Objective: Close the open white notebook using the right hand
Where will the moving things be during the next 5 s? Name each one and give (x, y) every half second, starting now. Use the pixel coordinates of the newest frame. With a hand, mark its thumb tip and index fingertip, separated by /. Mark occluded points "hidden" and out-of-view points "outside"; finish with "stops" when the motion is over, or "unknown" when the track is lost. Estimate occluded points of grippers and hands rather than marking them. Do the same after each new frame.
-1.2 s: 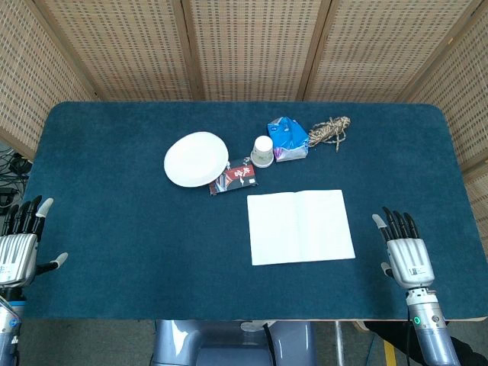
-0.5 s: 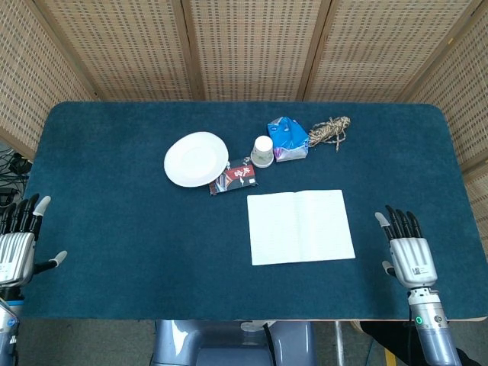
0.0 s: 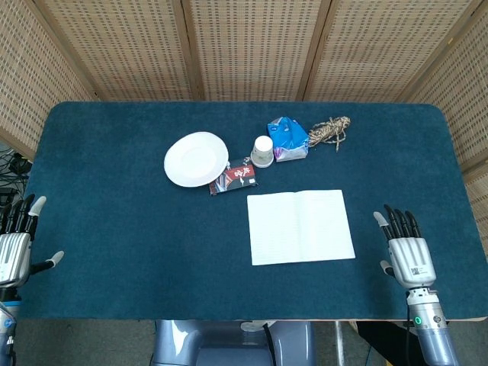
white notebook with yellow spine: (300, 227) (300, 227) (300, 227) (300, 227) (300, 227) (300, 227) (300, 227) (302, 224) (305, 217) (306, 214) (309, 210)
right robot hand: (382, 262)/(375, 213) (352, 259)/(340, 210) (316, 258)/(303, 211) (294, 262)/(279, 217) (286, 265)/(269, 221) (282, 265)/(266, 222) (282, 264)/(267, 220) (283, 260)/(267, 217) (286, 249)/(273, 214) (288, 242)/(276, 213) (293, 237)/(284, 214)

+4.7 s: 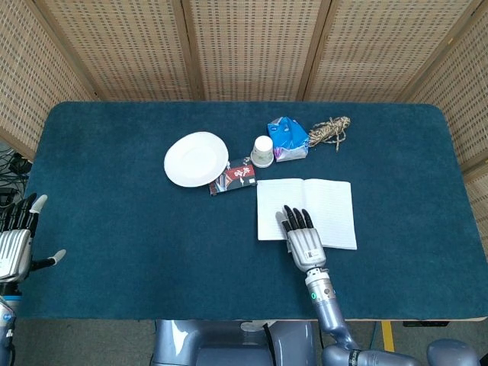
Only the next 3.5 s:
white notebook with yellow spine: (307, 213) (311, 207) (313, 205) (315, 204) (326, 201) (334, 197) (339, 199) (342, 201)
left robot hand: (65, 251)/(46, 196) (66, 251)/(47, 196) (66, 252)/(48, 196) (66, 252)/(48, 197) (68, 252)/(50, 197) (70, 253)/(53, 199) stops
right robot hand: (288, 239)/(277, 213) (296, 236)/(288, 214) (298, 235)/(291, 217) (300, 234)/(295, 210) (309, 225)/(308, 200) (330, 219)/(337, 191) (348, 223)/(357, 193) (359, 216)/(368, 185)

